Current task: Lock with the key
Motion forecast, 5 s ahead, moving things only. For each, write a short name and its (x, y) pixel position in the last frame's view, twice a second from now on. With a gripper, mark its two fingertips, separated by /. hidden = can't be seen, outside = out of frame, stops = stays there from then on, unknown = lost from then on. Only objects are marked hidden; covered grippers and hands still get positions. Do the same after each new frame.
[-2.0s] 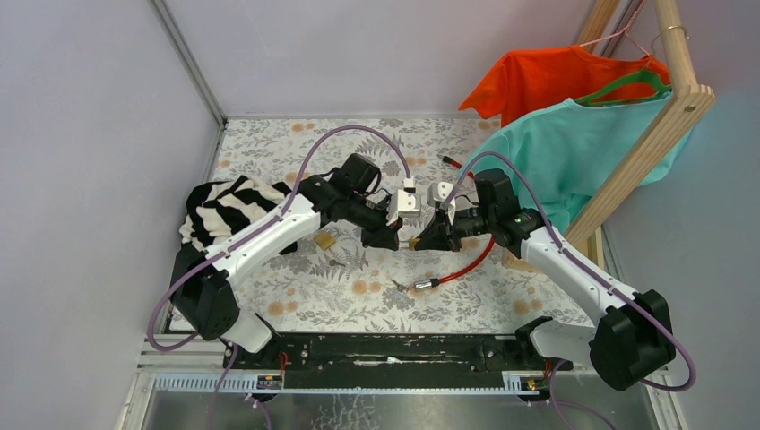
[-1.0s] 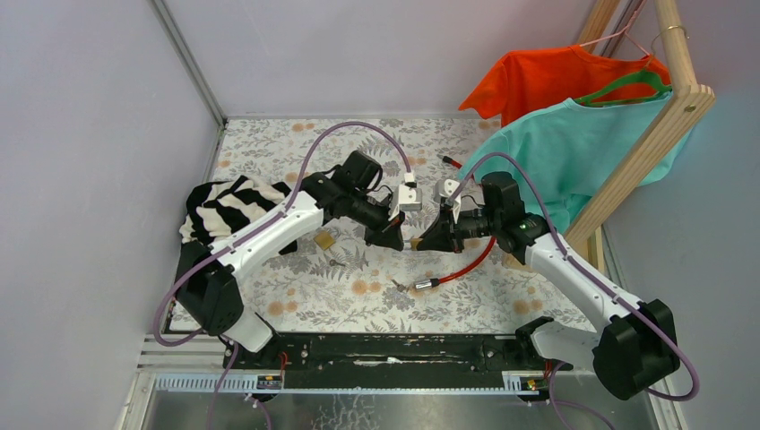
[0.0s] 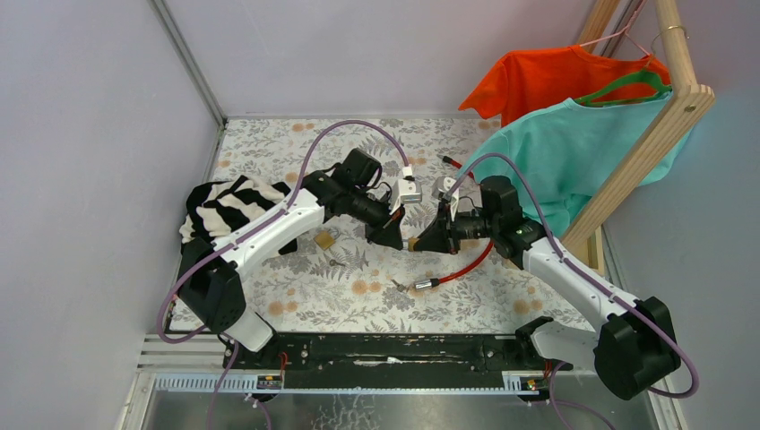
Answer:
small brass padlock: (412, 244) (408, 247) (408, 249) (406, 239) (406, 239) (405, 238) (401, 237) (399, 240) (398, 242) (392, 241) (378, 235)
robot's left gripper: (405, 247)/(405, 247) (404, 251)/(404, 251) (406, 253)/(406, 253) (403, 237)/(402, 253) (403, 236)/(403, 247) (403, 242)/(403, 242) (393, 242)/(393, 242) (393, 243)/(393, 243) (392, 244)/(392, 244) (385, 244)/(385, 244) (370, 240)/(370, 240)
robot's right gripper: (412, 244)/(412, 244) (409, 247)/(409, 247) (409, 249)/(409, 249) (409, 239)/(409, 239) (408, 240)/(408, 240) (409, 241)/(409, 237) (413, 244)/(414, 220) (412, 242)/(412, 233) (410, 242)/(410, 242) (413, 241)/(413, 241) (420, 237)/(420, 237)

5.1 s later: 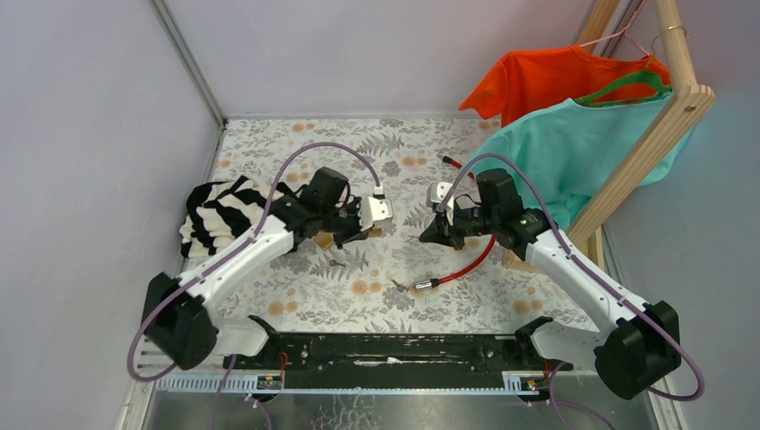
small silver key: (418, 239) (418, 241) (418, 241) (411, 247) (391, 254) (378, 256) (378, 261) (378, 260) hidden (378, 260) (378, 260)
robot's left gripper: (366, 236)/(366, 236) (366, 231)/(366, 231) (362, 228)/(363, 229) (358, 226)/(364, 232) (318, 191)/(338, 209) (284, 184)/(314, 200) (283, 184)/(313, 201) (302, 201)/(327, 224) (371, 235)/(377, 267) (422, 257)/(422, 288) (426, 271)/(425, 290)
robot's right gripper: (420, 238)/(420, 238) (420, 240)/(420, 240) (420, 240)/(420, 240) (414, 244)/(414, 244) (392, 256)/(392, 256) (375, 254)/(375, 254) (374, 258)/(382, 239) (408, 230)/(422, 206) (439, 211)/(457, 192) (450, 189)/(468, 171) (457, 184)/(475, 167)

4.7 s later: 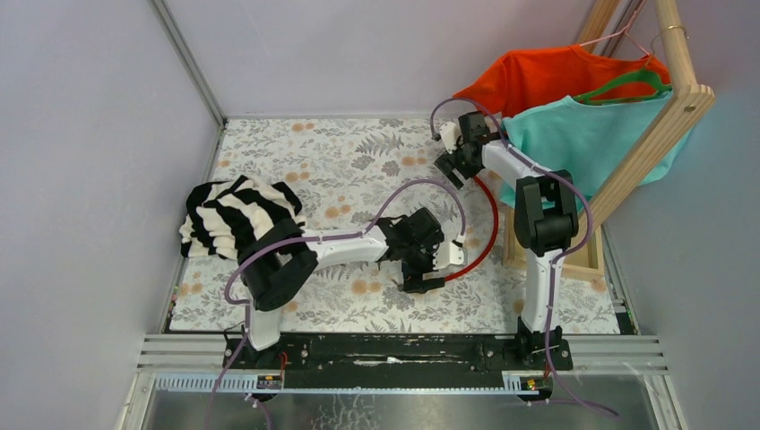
red cable lock: (464, 234) (463, 234) (450, 253) (450, 262) (445, 262) (439, 260) (434, 269) (428, 282) (425, 275) (432, 265) (439, 259)
robot's left gripper: (424, 261)/(424, 291) (422, 278)/(421, 287) (393, 296)/(390, 304) (390, 294)/(385, 306) (380, 279)/(375, 301) (373, 269)/(371, 293) (370, 261)/(370, 280) (371, 258)/(372, 274) (369, 255)/(370, 275) (359, 266)/(360, 287) (372, 270)/(371, 293)
robot's right gripper: (456, 185)/(475, 167) (457, 186)/(475, 170) (457, 206)/(470, 194) (467, 209)/(468, 208) (462, 205)/(462, 205) (460, 202)/(460, 202) (460, 226)/(460, 226) (440, 244)/(440, 244) (436, 230)/(436, 230) (451, 215)/(451, 215) (466, 206)/(466, 206)

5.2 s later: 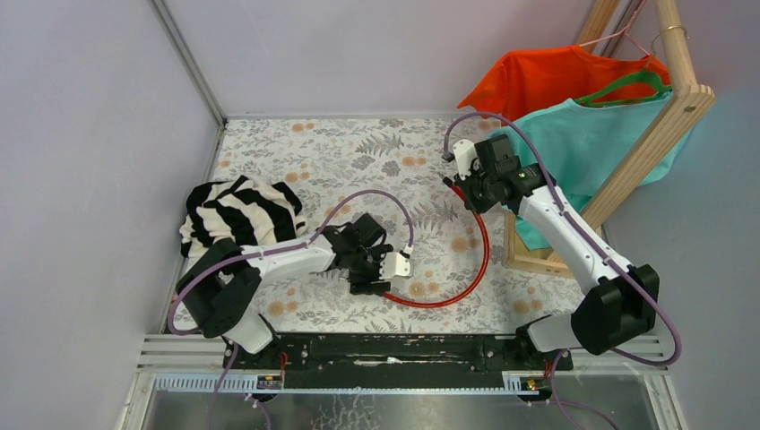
red cable lock: (442, 258) (444, 252) (447, 246) (446, 252) (436, 262) (437, 253) (439, 243) (445, 233) (450, 225) (450, 222) (443, 213)
robot's left gripper: (374, 271)/(372, 294) (372, 272)/(369, 292) (373, 275)/(370, 293) (370, 279)/(370, 287) (365, 262)/(363, 270) (367, 253)/(365, 261) (362, 251)/(360, 259) (362, 244)/(360, 252) (374, 232)/(372, 241) (373, 228)/(372, 236) (344, 178)/(355, 206)
robot's right gripper: (469, 204)/(469, 204) (474, 191)/(474, 191) (477, 189)/(477, 189) (469, 203)/(469, 203) (458, 227)/(458, 227) (447, 227)/(462, 211) (451, 212)/(471, 193) (428, 221)/(441, 202) (398, 254)/(400, 239) (394, 250)/(394, 248) (385, 220)/(386, 219)

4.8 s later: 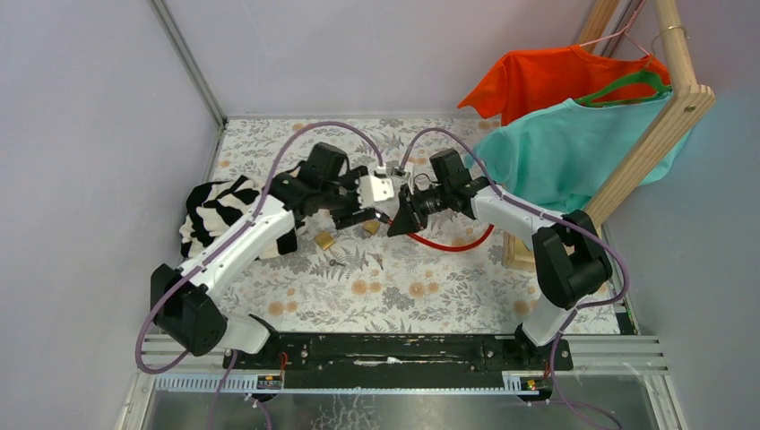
red cable lock: (444, 217) (441, 206) (442, 202) (442, 201) (442, 201) (441, 206) (438, 212) (435, 215) (431, 221) (425, 219) (420, 220)
robot's left gripper: (358, 194)/(363, 219) (339, 173)/(354, 189) (360, 172)/(373, 167) (378, 175)/(386, 167) (381, 168)/(385, 165) (387, 179)/(388, 180) (383, 186)/(382, 191) (379, 183)/(380, 187) (370, 194)/(371, 199) (357, 184)/(360, 189) (347, 187)/(350, 192)
robot's right gripper: (388, 233)/(389, 232) (384, 208)/(385, 206) (387, 195)/(388, 194) (385, 195)/(387, 194) (384, 195)/(386, 194) (379, 212)/(386, 198) (382, 219)/(382, 208) (389, 218)/(394, 204) (443, 214)/(462, 204) (464, 233)/(484, 225) (462, 230)/(482, 223)

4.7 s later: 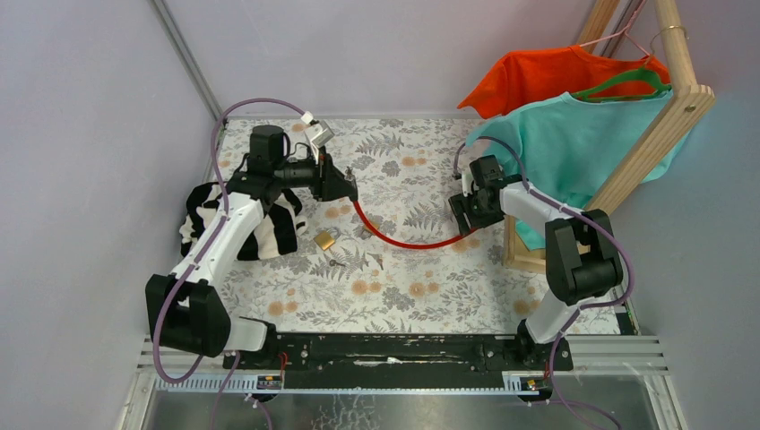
red cable lock: (423, 217) (418, 222) (413, 227) (413, 228) (411, 233) (403, 238) (401, 242) (395, 254) (391, 257) stops
robot's left gripper: (353, 183)/(356, 188) (343, 193)/(346, 199) (342, 200)/(345, 205) (342, 201)/(345, 207) (343, 205)/(346, 210) (343, 205)/(347, 210) (357, 204)/(360, 209) (369, 209)/(371, 215) (372, 210)/(374, 216) (375, 212)/(377, 218) (378, 216)/(380, 223)
robot's right gripper: (462, 233)/(482, 225) (461, 229)/(482, 221) (461, 226)/(482, 220) (464, 217)/(482, 213) (469, 213)/(474, 212) (458, 211)/(458, 211) (434, 197)/(434, 197) (407, 218)/(407, 218) (393, 226)/(393, 226) stops

